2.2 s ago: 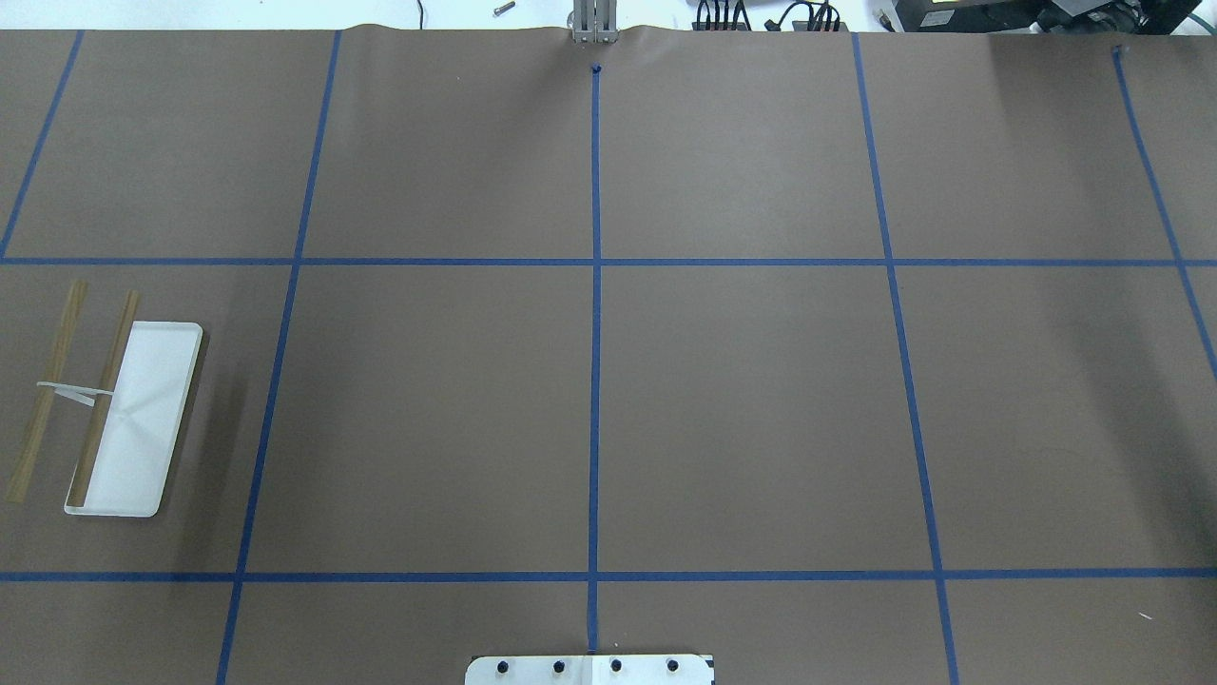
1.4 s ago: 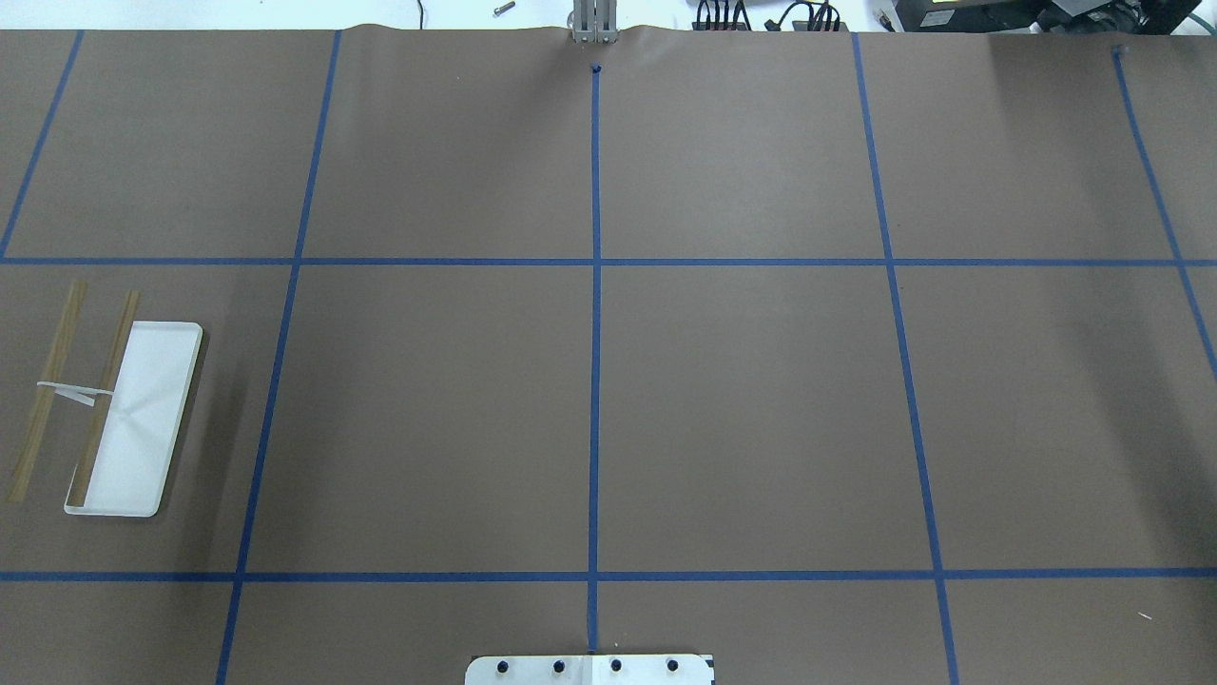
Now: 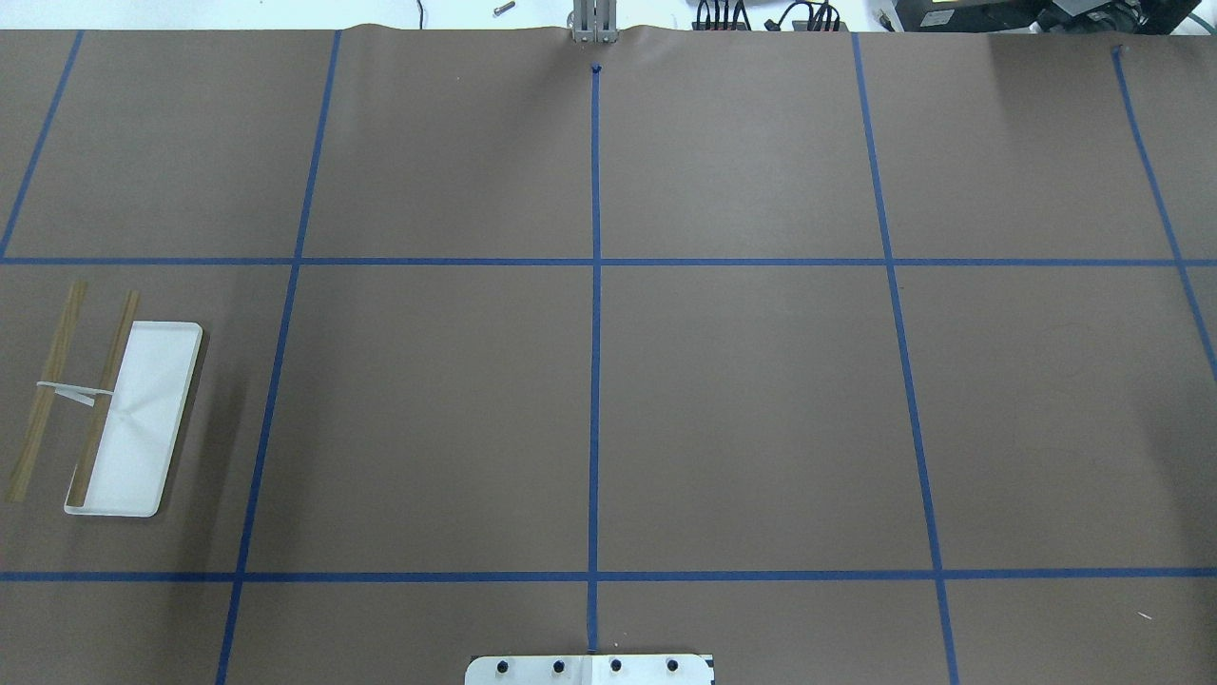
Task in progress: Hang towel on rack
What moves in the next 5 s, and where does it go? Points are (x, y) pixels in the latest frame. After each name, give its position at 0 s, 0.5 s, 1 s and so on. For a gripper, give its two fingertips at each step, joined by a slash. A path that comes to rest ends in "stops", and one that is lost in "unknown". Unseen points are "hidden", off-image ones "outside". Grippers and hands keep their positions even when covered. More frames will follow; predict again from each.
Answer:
grey and blue towel: hidden hidden hidden hidden hidden hidden hidden hidden hidden (1211, 247) (1098, 239)
robot's left gripper: outside outside outside outside outside outside outside outside outside outside (52, 148)/(114, 104)
robot's right gripper: outside outside outside outside outside outside outside outside outside outside (1152, 197)/(1155, 197)

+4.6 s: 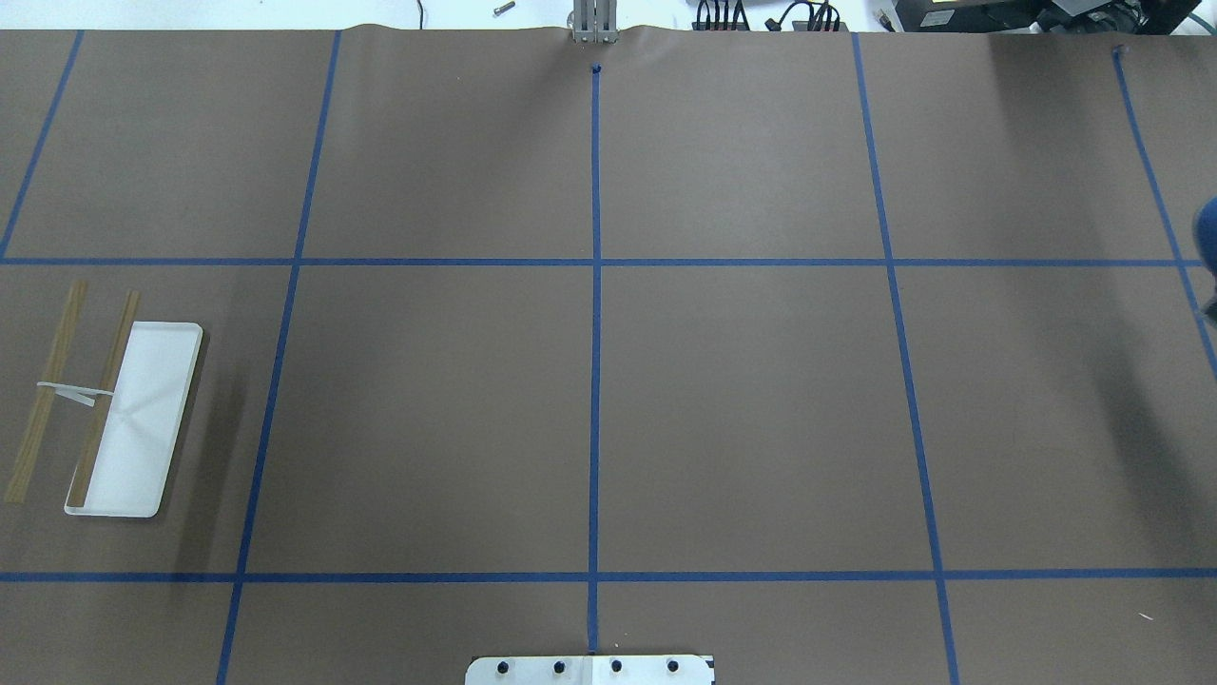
grey and blue towel: (1211, 247) (1075, 237) (907, 220) (817, 202) (739, 183) (680, 160) (655, 167) (651, 176) stops
robot's left gripper: outside (74, 142)/(136, 96) (261, 146)/(315, 94) (415, 184)/(447, 109) (486, 211)/(488, 118) (545, 259)/(540, 163) (578, 290)/(572, 194) (578, 277)/(568, 181) (578, 265)/(565, 168) (581, 259)/(568, 167) (586, 239)/(578, 182)
robot's right gripper: outside (1122, 188)/(1126, 189) (945, 174)/(949, 176) (840, 155)/(844, 157) (785, 110)/(788, 113) (726, 93)/(730, 96) (697, 97)/(701, 100) (693, 105)/(696, 108) (691, 116)/(695, 119) (685, 118)/(688, 121) (682, 120)/(685, 124)

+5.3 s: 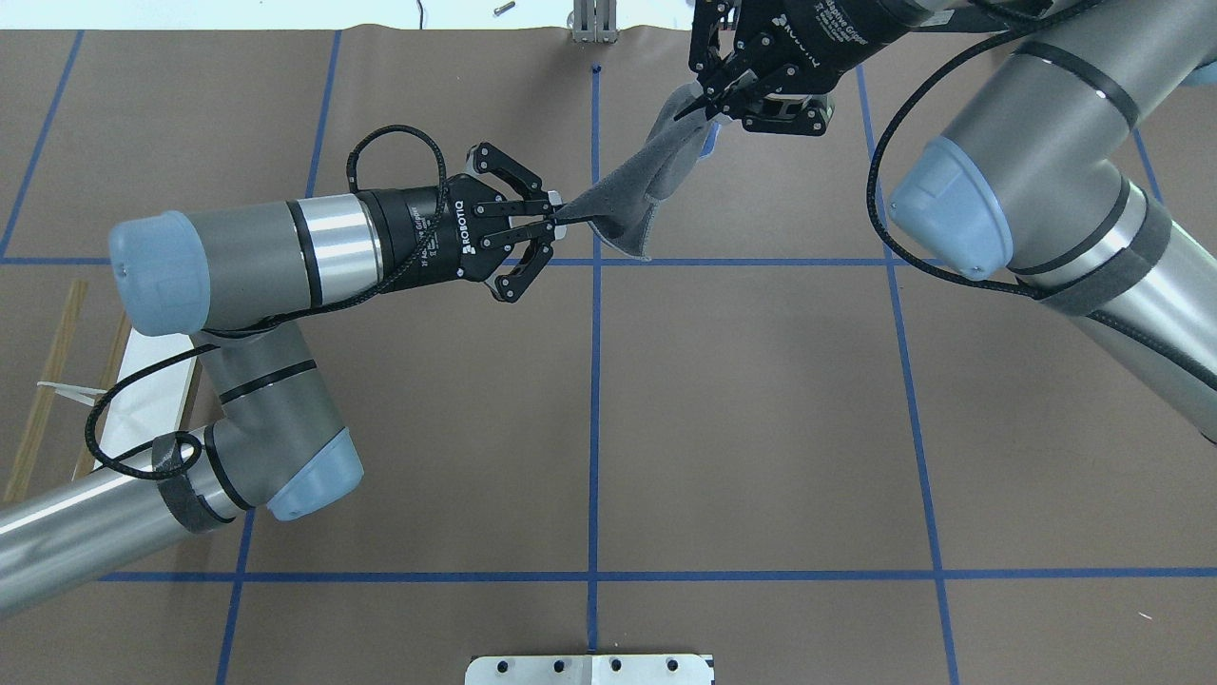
grey and blue towel: (648, 179) (635, 201) (577, 271) (550, 255) (378, 263) (285, 280) (206, 301) (127, 321) (89, 332) (101, 334) (111, 336)
robot's left gripper: (586, 219)/(583, 201) (579, 202)/(579, 199) (566, 188)/(566, 186) (483, 214)/(484, 213) (364, 204)/(365, 204) (197, 238)/(198, 237) (34, 259)/(35, 259) outside outside outside outside
robot's right gripper: (683, 121)/(686, 124) (689, 122)/(704, 138) (694, 96)/(760, 166) (736, 100)/(804, 167) (776, 118)/(843, 174) (829, 116)/(893, 170) (855, 107)/(918, 161) (853, 104)/(916, 158) (852, 104)/(915, 158) (858, 104)/(921, 158) (914, 123)/(978, 166)

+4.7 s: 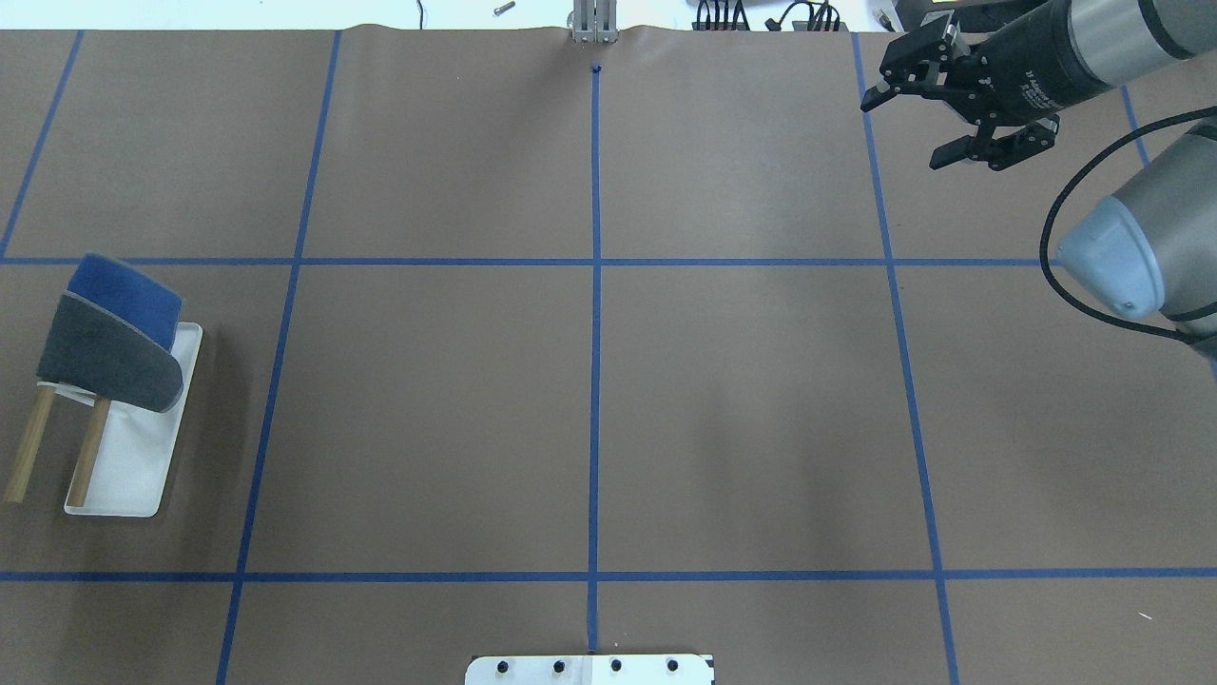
robot's right gripper: (869, 107)/(932, 158) (968, 139)/(1033, 174) (1107, 196)/(1177, 207) (1193, 266)/outside outside outside outside outside outside outside outside

